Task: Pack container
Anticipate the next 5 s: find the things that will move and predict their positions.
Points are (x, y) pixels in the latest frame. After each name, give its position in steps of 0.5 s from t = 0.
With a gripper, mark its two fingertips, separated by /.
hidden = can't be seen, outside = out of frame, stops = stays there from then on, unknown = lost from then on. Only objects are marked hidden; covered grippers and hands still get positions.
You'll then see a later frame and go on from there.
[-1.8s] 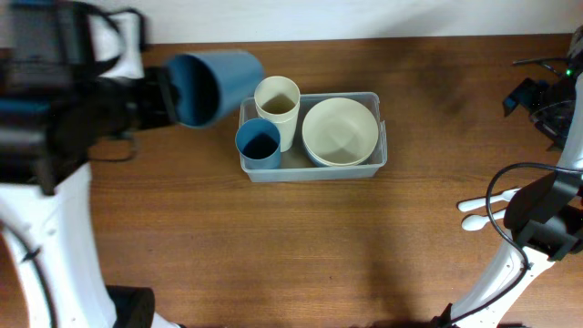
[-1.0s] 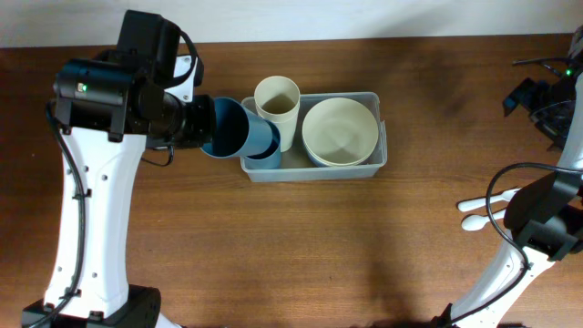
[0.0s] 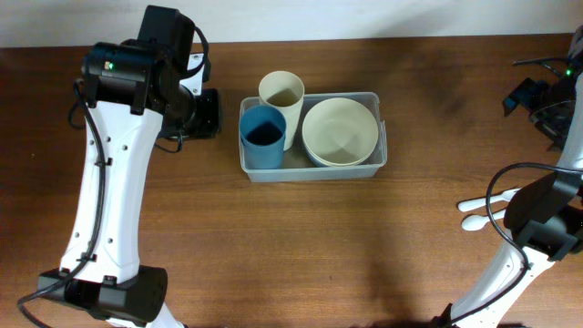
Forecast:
robot's left gripper: (204, 130)/(215, 129) (185, 117)/(214, 114) (79, 131)/(134, 106) (59, 139)/(111, 108) (63, 132)/(113, 101) (70, 133)/(119, 104) stops
robot's right gripper: (507, 116)/(545, 146) (507, 116)/(545, 146) (507, 116)/(545, 146) (508, 115)/(545, 145) (511, 99)/(546, 130) (498, 121)/(530, 156) (539, 122)/(573, 169) (493, 167)/(517, 208) (485, 172)/(505, 212) (470, 160)/(488, 183) (438, 131)/(438, 131)

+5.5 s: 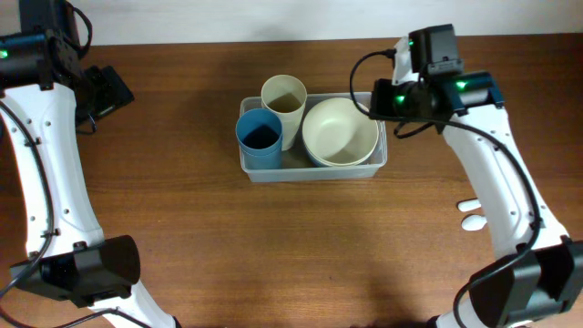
robot's right gripper: (372, 105)/(372, 105) (328, 118)/(328, 118) (321, 112)/(321, 112) (314, 113)/(314, 113) (308, 112)/(308, 112) (301, 112)/(301, 112) (305, 114)/(305, 114) (304, 118)/(304, 118) stops

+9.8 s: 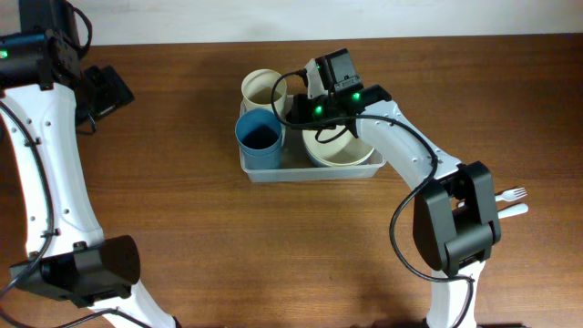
robot's right gripper: (287, 117)/(287, 117) (293, 120)/(293, 120) (292, 123)/(292, 123) (286, 121)/(286, 121) (284, 122)/(284, 122) (286, 123)/(286, 123) (308, 91)/(308, 91) (407, 83)/(450, 102) (446, 115)/(488, 138) (478, 146)/(511, 181) (463, 159)/(489, 193)

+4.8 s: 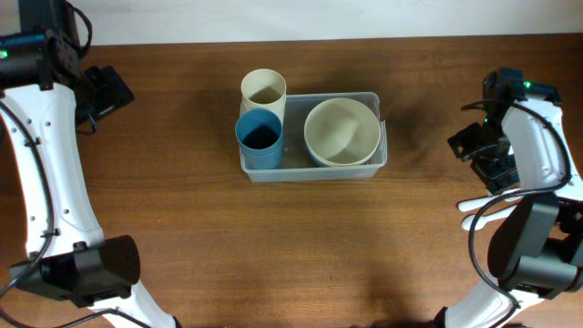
white plastic fork: (493, 199) (493, 199) (493, 199) (493, 199) (493, 199) (493, 199) (493, 198) (492, 197) (491, 196) (489, 192) (493, 175)
robot's right gripper: (461, 159)/(489, 193) (477, 158)/(501, 194) (475, 157)/(498, 192) (475, 160)/(497, 196) (472, 162)/(493, 197) (479, 168)/(500, 204) (477, 169)/(498, 204) (472, 175)/(492, 210) (475, 178)/(489, 202) (481, 191)/(482, 192) (483, 186)/(484, 187)

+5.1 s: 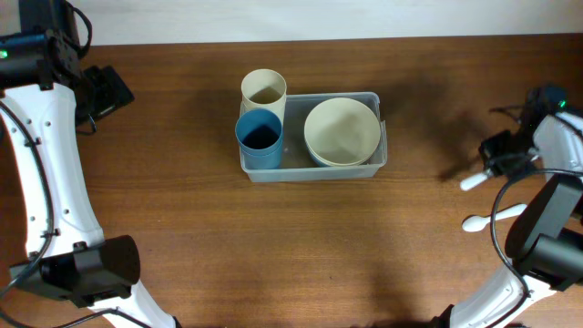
white plastic fork: (495, 171) (411, 119) (349, 97) (311, 103) (300, 113) (300, 122) (300, 140) (301, 148) stops
robot's right gripper: (486, 173)/(486, 173) (418, 92)/(418, 92) (329, 99)/(330, 99) (307, 107)/(308, 107) (295, 113)/(298, 113) (296, 120)/(298, 120) (291, 121)/(300, 121) (332, 90)/(368, 100) (469, 98)/(506, 132) (511, 163)/(540, 205) (497, 197)/(517, 238)

